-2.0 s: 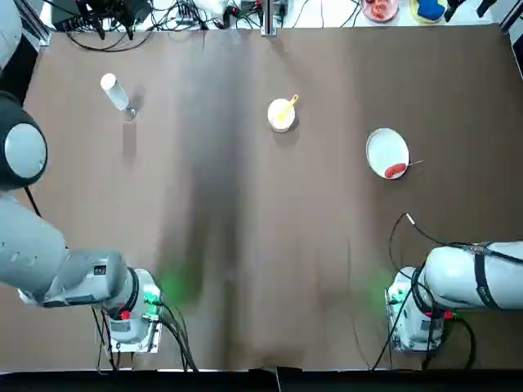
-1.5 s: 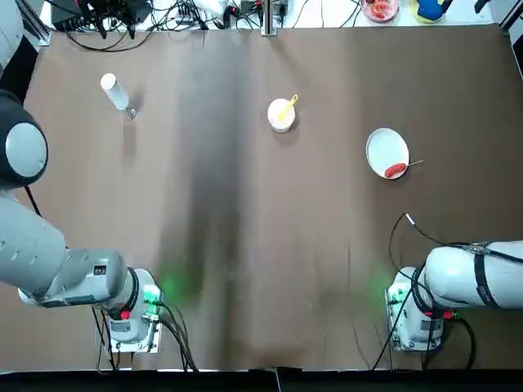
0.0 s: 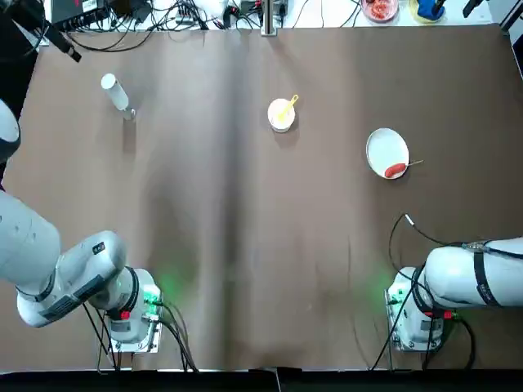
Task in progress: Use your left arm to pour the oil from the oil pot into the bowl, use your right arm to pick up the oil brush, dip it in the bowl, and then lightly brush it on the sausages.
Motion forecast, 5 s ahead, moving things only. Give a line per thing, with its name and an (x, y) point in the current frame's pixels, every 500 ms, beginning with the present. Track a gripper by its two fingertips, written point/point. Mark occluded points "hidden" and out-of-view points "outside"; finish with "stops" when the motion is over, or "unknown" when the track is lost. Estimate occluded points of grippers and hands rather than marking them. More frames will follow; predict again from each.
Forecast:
left gripper: (79, 60)/(72, 49) (87, 55)/(84, 42) (94, 50)/(96, 34) (97, 62)/(100, 43) (100, 76)/(102, 53) (103, 82)/(106, 59) (107, 88)/(110, 66) (112, 96)/(113, 75) (118, 106)/(118, 86) (120, 103)/(118, 87) (123, 100)/(122, 87)
right gripper: (434, 15)/(465, 16) (432, 19)/(463, 20) (430, 22)/(460, 23) (430, 23)/(460, 24) (430, 23)/(461, 24) (429, 24)/(460, 25) (429, 24)/(459, 25) (428, 25)/(458, 26) (426, 27)/(456, 27) stops

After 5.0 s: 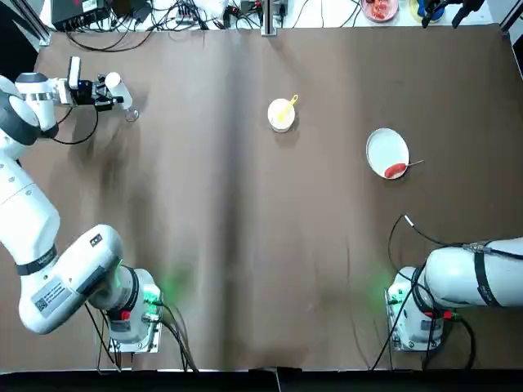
clear oil bottle with white cap: (122, 96) (124, 96) (132, 87) (145, 70) (165, 68) (192, 76) (218, 85) (229, 95) (240, 99) (249, 106) (253, 109)
left gripper: (123, 100)/(122, 87) (126, 99)/(125, 86) (135, 91)/(133, 77) (148, 74)/(149, 59) (169, 72)/(171, 57) (196, 83)/(200, 69) (223, 95)/(229, 80) (234, 102)/(236, 87) (245, 109)/(245, 92) (253, 116)/(252, 99) (257, 119)/(255, 100)

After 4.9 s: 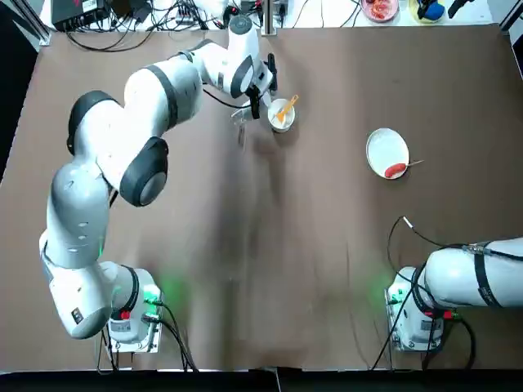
clear oil bottle with white cap: (253, 108) (256, 114) (256, 114) (240, 93) (221, 72) (194, 59) (167, 64) (149, 63) (141, 66) (141, 71) (141, 76)
left gripper: (257, 118)/(255, 100) (260, 122)/(258, 105) (260, 122)/(258, 105) (245, 102)/(244, 84) (226, 79)/(227, 63) (199, 64)/(201, 49) (170, 67)/(173, 51) (152, 65)/(154, 51) (143, 68)/(145, 54) (143, 75)/(145, 61) (142, 82)/(145, 68)
right gripper: (420, 19)/(450, 18) (420, 19)/(450, 18) (418, 20)/(448, 18) (416, 20)/(447, 18) (409, 23)/(439, 21) (404, 25)/(434, 21) (409, 32)/(438, 24) (386, 49)/(413, 40) (361, 63)/(384, 56) (333, 74)/(352, 71) (305, 85)/(320, 86)

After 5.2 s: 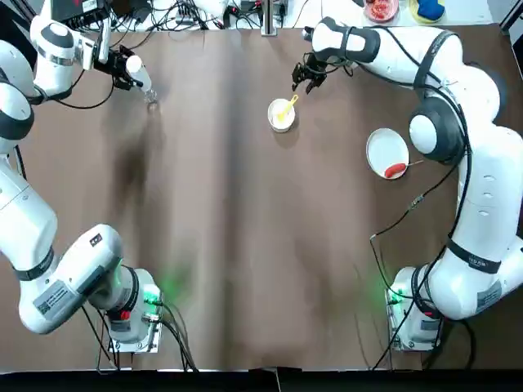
orange oil brush: (286, 110) (286, 110) (286, 110) (286, 110) (285, 111) (285, 111) (286, 112) (287, 113) (286, 111) (286, 109) (321, 107)
left gripper: (142, 85)/(145, 70) (144, 86)/(146, 71) (142, 89)/(145, 60) (139, 87)/(142, 60) (122, 72)/(126, 46) (131, 53)/(133, 31) (144, 46)/(143, 26) (144, 48)/(139, 28) (134, 54)/(140, 45) (123, 61)/(144, 66) (118, 54)/(142, 56)
right gripper: (293, 90)/(307, 92) (292, 99)/(303, 102) (292, 102)/(300, 104) (291, 101)/(297, 104) (292, 101)/(295, 103) (292, 101)/(295, 103) (292, 101)/(295, 103) (291, 101)/(294, 102) (290, 97)/(293, 99) (288, 93)/(291, 94) (323, 91)/(326, 93)

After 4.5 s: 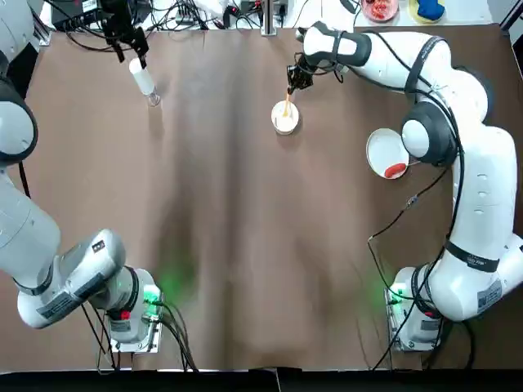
orange oil brush: (286, 109) (324, 107) (361, 106) (396, 107) (392, 137) (392, 143) (394, 147) (402, 143) (405, 138) (396, 149) (385, 155)
left gripper: (122, 61)/(144, 67) (118, 53)/(142, 56) (113, 45)/(139, 44) (109, 38)/(137, 34) (106, 45)/(135, 39) (103, 44)/(132, 43) (105, 39)/(134, 37) (109, 39)/(138, 37) stops
right gripper: (288, 92)/(291, 94) (325, 91)/(328, 93) (363, 89)/(366, 92) (398, 90)/(400, 93) (393, 120)/(395, 123) (392, 125)/(395, 129) (394, 130)/(397, 133) (401, 127)/(404, 130) (404, 121)/(406, 124) (393, 131)/(395, 135) (382, 137)/(385, 141)

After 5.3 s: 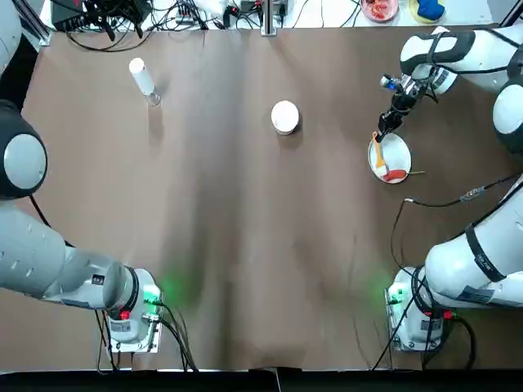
orange oil brush: (379, 156) (392, 153) (404, 141) (351, 115) (313, 100) (296, 101) (294, 108) (292, 113) stops
right gripper: (376, 139)/(379, 142) (389, 136)/(392, 140) (400, 125)/(403, 128) (354, 98)/(356, 102) (320, 84)/(323, 87) (307, 88)/(309, 91) (302, 98)/(305, 102) (300, 93)/(305, 103) (306, 84)/(311, 94) (340, 75)/(349, 83) (369, 60)/(386, 67)

